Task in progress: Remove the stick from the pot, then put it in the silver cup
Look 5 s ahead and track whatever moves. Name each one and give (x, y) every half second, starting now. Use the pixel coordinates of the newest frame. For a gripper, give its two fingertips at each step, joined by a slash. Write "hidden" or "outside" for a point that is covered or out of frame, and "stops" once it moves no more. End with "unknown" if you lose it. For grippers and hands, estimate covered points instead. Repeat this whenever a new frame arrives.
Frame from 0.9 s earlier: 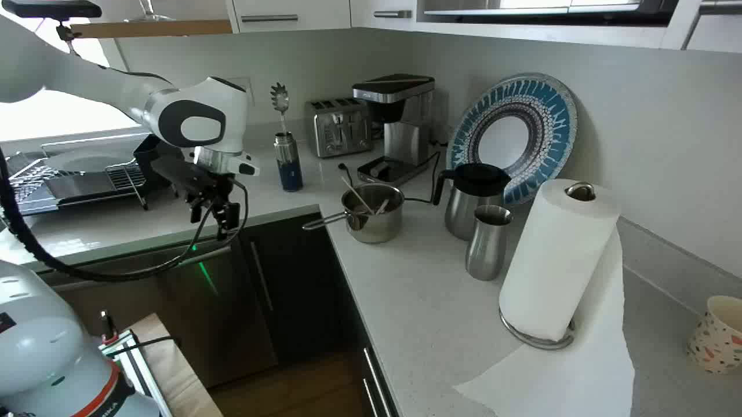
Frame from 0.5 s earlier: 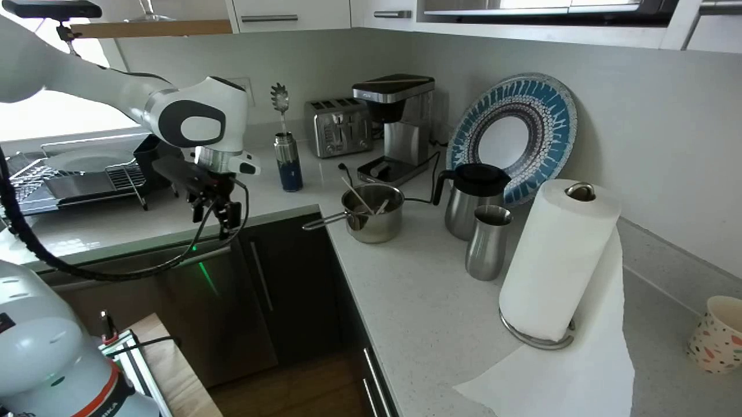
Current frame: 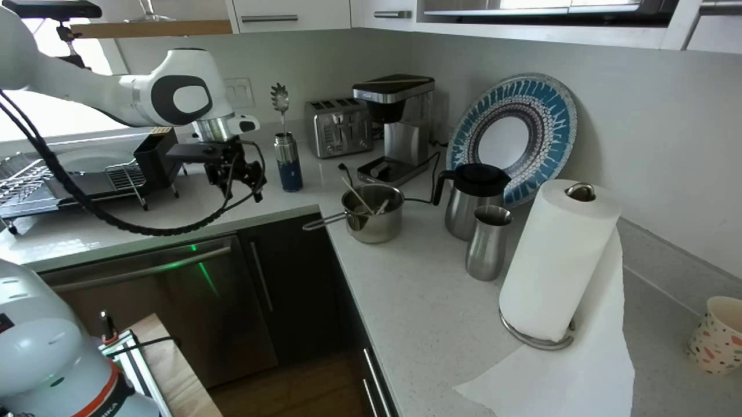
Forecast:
wooden stick: (365, 204) (365, 204) (365, 204) (365, 204) (365, 204) (364, 203) (357, 173) (344, 154) (401, 157) (432, 152) (448, 144)
gripper: (260, 200)/(232, 199) (314, 182)/(288, 194) (317, 178)/(291, 191) (339, 172)/(315, 187) (350, 177)/(335, 186) (350, 178)/(349, 180) (343, 146)/(341, 148) (322, 115)/(320, 117) (387, 114)/(385, 115) (461, 83)/(459, 84) (463, 88)/(461, 88)

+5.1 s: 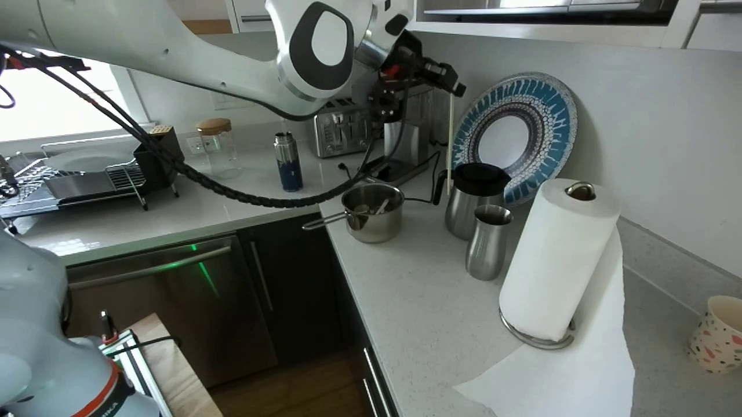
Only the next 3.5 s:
wooden stick: (450, 142) (483, 129) (518, 130) (518, 144) (497, 162) (482, 171) (484, 196) (495, 221)
gripper: (463, 92)/(461, 92) (497, 75)/(494, 75) (530, 72)/(527, 72) (535, 87)/(532, 87) (503, 115)/(501, 114) (497, 116)/(495, 115) (501, 120)/(498, 119) (500, 122)/(484, 118)

